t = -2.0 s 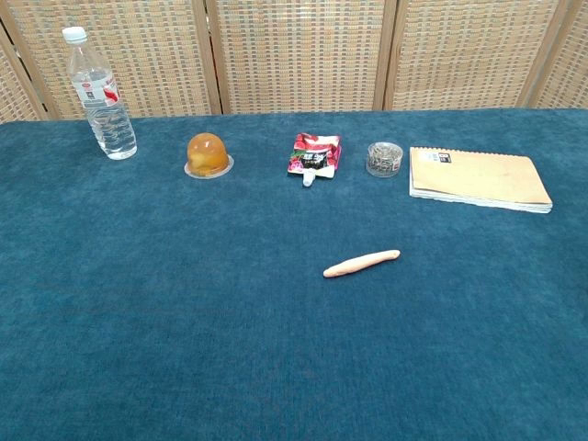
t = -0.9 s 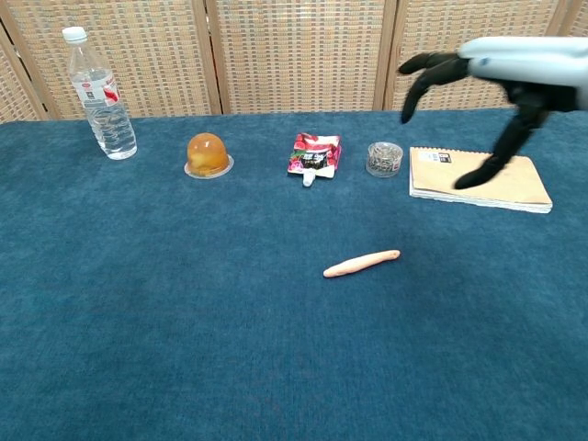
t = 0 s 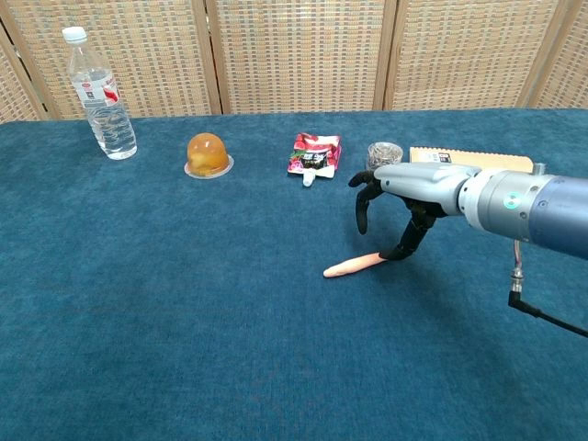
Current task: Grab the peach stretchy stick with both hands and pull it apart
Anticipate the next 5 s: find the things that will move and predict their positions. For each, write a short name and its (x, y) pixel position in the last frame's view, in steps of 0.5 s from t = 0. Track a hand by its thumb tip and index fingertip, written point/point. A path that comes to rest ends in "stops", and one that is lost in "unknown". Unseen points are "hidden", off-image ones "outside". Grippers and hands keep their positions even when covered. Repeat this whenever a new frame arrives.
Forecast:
peach stretchy stick: (361, 264) (361, 264) (361, 264) (362, 263) (363, 261) (348, 228) (315, 173) (265, 133) (262, 142) (263, 147) (271, 150)
left robot hand: outside outside outside outside outside outside outside (52, 118)/(96, 48) (162, 118)/(190, 62) (216, 155)/(239, 108) (240, 163)/(259, 125)
right robot hand: (380, 255)/(363, 232) (371, 267)/(356, 248) (367, 267)/(356, 253) (365, 268)/(357, 257) (366, 266)/(358, 256) (352, 232)/(346, 222) (319, 178)/(318, 167) (268, 138)/(271, 126) (266, 147)/(268, 135) (266, 151)/(270, 139) (274, 154)/(277, 142)

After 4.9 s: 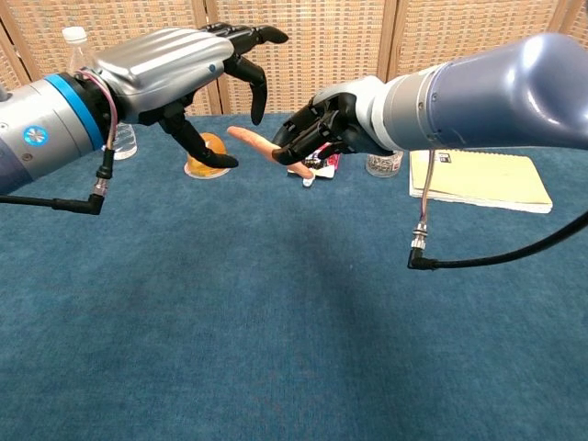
peach stretchy stick: (270, 151) (273, 149) (276, 149) (280, 150) (283, 147) (285, 143) (286, 134) (277, 106) (269, 69) (323, 70) (355, 55)
left robot hand: (236, 164)/(256, 123) (257, 159)/(269, 131) (267, 155)/(273, 135) (272, 154)/(277, 139) (277, 149)/(281, 137) (278, 142)/(279, 132) (267, 126)/(265, 116) (217, 78)/(215, 69) (124, 9)/(119, 0) outside outside
right robot hand: (274, 154)/(277, 142) (277, 152)/(279, 141) (280, 153)/(282, 141) (285, 152)/(287, 141) (288, 152)/(291, 141) (292, 150)/(295, 139) (306, 147)/(308, 136) (339, 141)/(341, 130) (422, 141)/(421, 129) (546, 165)/(533, 153) outside

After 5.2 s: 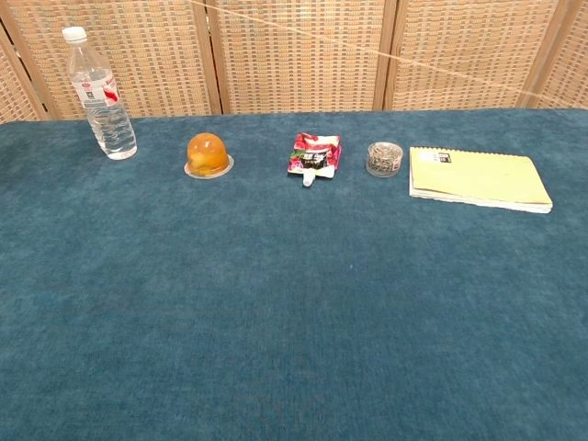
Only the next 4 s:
peach stretchy stick: (367, 50) (386, 41) (404, 54) (436, 41) (432, 43) hidden (176, 168) (166, 174) (152, 186)
robot's right hand: outside outside outside outside outside outside outside outside (549, 38)

